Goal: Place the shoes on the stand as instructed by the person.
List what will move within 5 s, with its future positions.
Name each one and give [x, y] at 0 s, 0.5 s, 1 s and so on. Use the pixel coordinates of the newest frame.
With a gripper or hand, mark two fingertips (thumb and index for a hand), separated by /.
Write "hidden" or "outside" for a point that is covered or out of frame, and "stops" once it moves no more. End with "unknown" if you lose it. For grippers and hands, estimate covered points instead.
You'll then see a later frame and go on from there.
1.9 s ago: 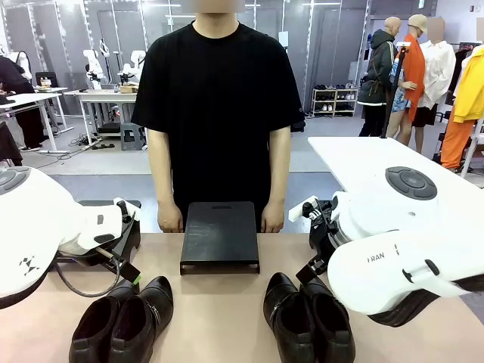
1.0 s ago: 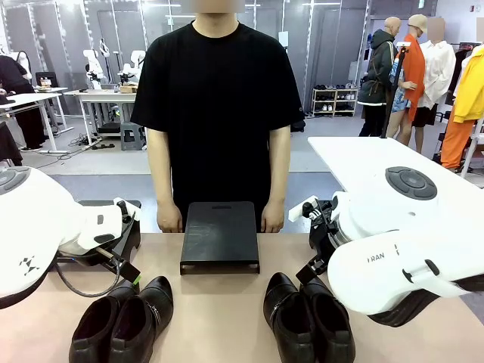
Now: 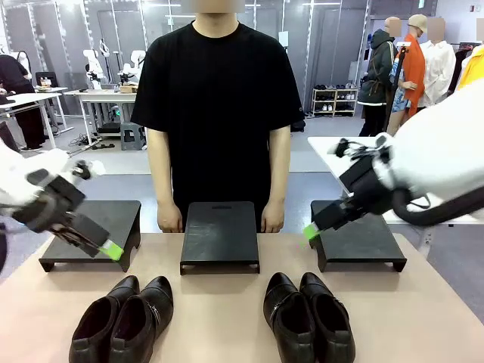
hand on the left: [181, 230]/[175, 235] [181, 230]/[177, 235] [183, 230]/[178, 235] [185, 229]/[180, 234] [188, 228]/[183, 233] [190, 228]/[186, 233] [180, 231]/[175, 236] [166, 232]/[160, 239] [166, 232]/[160, 239] [180, 231]/[174, 237] [188, 230]/[183, 236]
hand on the right: [262, 230]/[268, 234] [263, 230]/[268, 234] [264, 230]/[269, 234] [265, 230]/[270, 234] [275, 193]/[280, 197] [321, 114]/[338, 109] [312, 131]/[335, 137] [288, 169]/[311, 185] [291, 169]/[314, 186] [294, 167]/[316, 186] [293, 165]/[316, 184]
robot's left gripper: [118, 256]/[99, 252] [8, 230]/[11, 247] outside outside outside stops
robot's right gripper: [331, 227]/[307, 234] [405, 223]/[395, 202] outside outside outside outside outside outside outside outside/[479, 207] [416, 265]/[377, 236]

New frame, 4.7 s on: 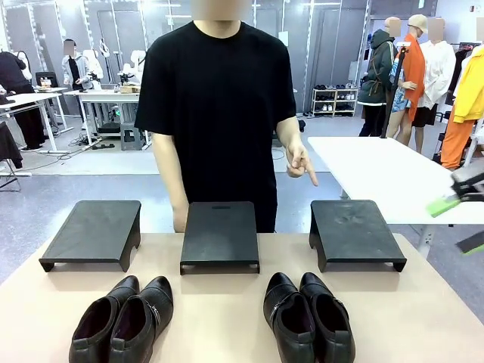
pair of black leather shoes: [310, 321] [310, 321] [310, 321] [310, 321] [310, 321] [310, 321] [310, 321] [315, 313] [341, 276] [373, 258] [375, 257]
hand on the right: [294, 166]/[317, 185] [292, 164]/[315, 183] [290, 164]/[313, 183] [288, 163]/[312, 182] stops
robot's right gripper: [459, 249]/[427, 213] [391, 280]/[349, 256] [350, 300]/[306, 291] [337, 315]/[294, 312] [334, 328]/[292, 326] [314, 336]/[309, 336] [317, 336]/[308, 336] [315, 330]/[312, 330] [353, 280]/[350, 280] [382, 267]/[378, 267] [382, 271]/[378, 271]

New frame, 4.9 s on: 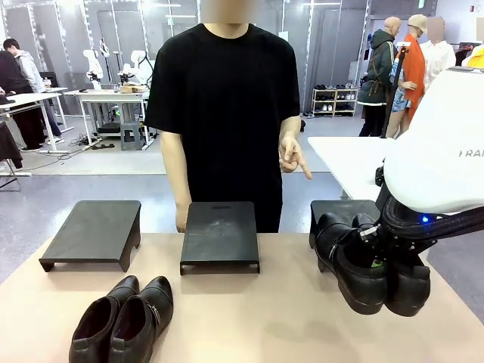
pair of black leather shoes: [374, 263] [383, 233] [373, 219] [365, 209] [358, 216] [355, 218] [353, 219] stops
hand on the right: [287, 160]/[311, 178] [287, 158]/[311, 177] [285, 157]/[310, 176] [285, 156]/[310, 175] [285, 156]/[310, 175] [288, 157]/[313, 175] [290, 158]/[315, 177] [292, 159]/[316, 177] [291, 162]/[315, 180] [289, 182]/[307, 195] [290, 223]/[296, 226]
robot's right gripper: [382, 271]/[378, 271] [393, 245]/[389, 245] [380, 226]/[377, 225] [374, 217]/[371, 216] [365, 221]/[362, 221] [362, 223]/[359, 223] [360, 225]/[358, 225] [369, 223]/[348, 222] [372, 220]/[345, 219] [377, 217]/[345, 216] [376, 218]/[344, 217]

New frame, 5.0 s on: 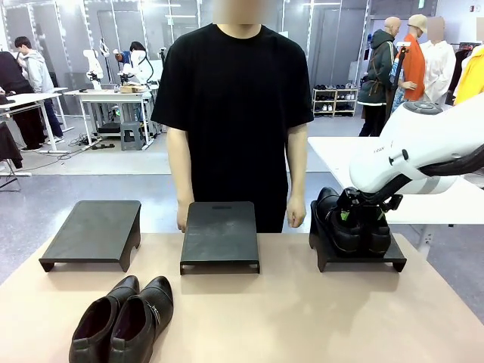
hand on the left: [190, 227]/[185, 232] [196, 222]/[189, 228] [202, 217]/[194, 224] [209, 214]/[201, 222] [202, 210]/[194, 218] [140, 130]/[133, 132] [117, 86]/[110, 89] [127, 182]/[110, 200] [128, 182]/[106, 200] [129, 177]/[107, 195] [135, 173]/[112, 189]
hand on the right: [290, 223]/[296, 226] [291, 224]/[296, 228] [291, 226]/[296, 229] [293, 227]/[298, 230] [290, 231]/[294, 235] [276, 231]/[281, 238] [265, 231]/[271, 237] [256, 228]/[261, 235] [256, 227]/[261, 234] [262, 229]/[267, 235] [273, 231]/[279, 237]
robot's right gripper: [376, 218]/[344, 217] [374, 215]/[342, 213] [390, 212]/[360, 201] [456, 255]/[449, 230] outside outside stops

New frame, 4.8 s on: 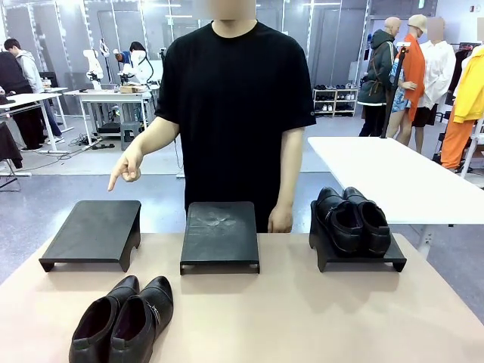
pair of black leather shoes: [122, 324] [122, 324] [122, 324] [122, 324] [122, 324] [122, 324] [121, 324] [110, 315] [80, 293] [57, 287] [54, 283]
hand on the left: [132, 175]/[109, 191] [139, 171]/[116, 186] [141, 170]/[118, 183] [141, 170]/[118, 183] [141, 170]/[117, 182] [140, 170]/[116, 183] [138, 171]/[116, 185] [139, 171]/[116, 185] [139, 170]/[116, 184] stops
hand on the right: [269, 231]/[275, 237] [278, 231]/[284, 237] [281, 231]/[287, 237] [280, 231]/[286, 237] [280, 231]/[286, 237] [279, 231]/[285, 237] [278, 231]/[284, 237] [280, 231]/[286, 237] stops
robot's left gripper: outside [40, 265]/[2, 280] [102, 274]/[59, 287] [128, 290]/[86, 300] [136, 310]/[95, 317] [120, 327]/[116, 328] [121, 338]/[117, 338] [115, 339]/[111, 339] [75, 298]/[71, 298] [50, 295]/[46, 295] [47, 291]/[43, 291]

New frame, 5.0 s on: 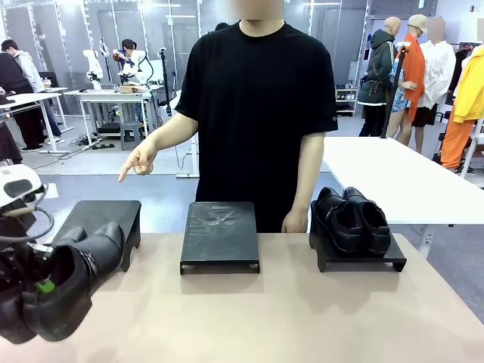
pair of black leather shoes: [54, 283] [57, 231] [72, 213] [77, 213] [81, 213] [85, 214] [90, 216] [92, 219] stops
hand on the left: [143, 169]/[119, 181] [145, 167]/[121, 179] [146, 166]/[122, 178] [144, 163]/[120, 174] [142, 161]/[118, 171] [141, 162]/[117, 172] [141, 163]/[116, 173] [141, 163]/[116, 174] [160, 173]/[146, 179] [187, 200]/[180, 206] [194, 218]/[188, 225]
robot's left gripper: [47, 291]/[43, 291] [52, 237]/[49, 237] [68, 217]/[65, 217] [73, 221]/[70, 221] [78, 219]/[75, 219] [81, 219]/[78, 219] [85, 222]/[83, 222] [91, 223]/[84, 223] [99, 217]/[76, 217] [99, 213]/[69, 213] [98, 214]/[67, 215]

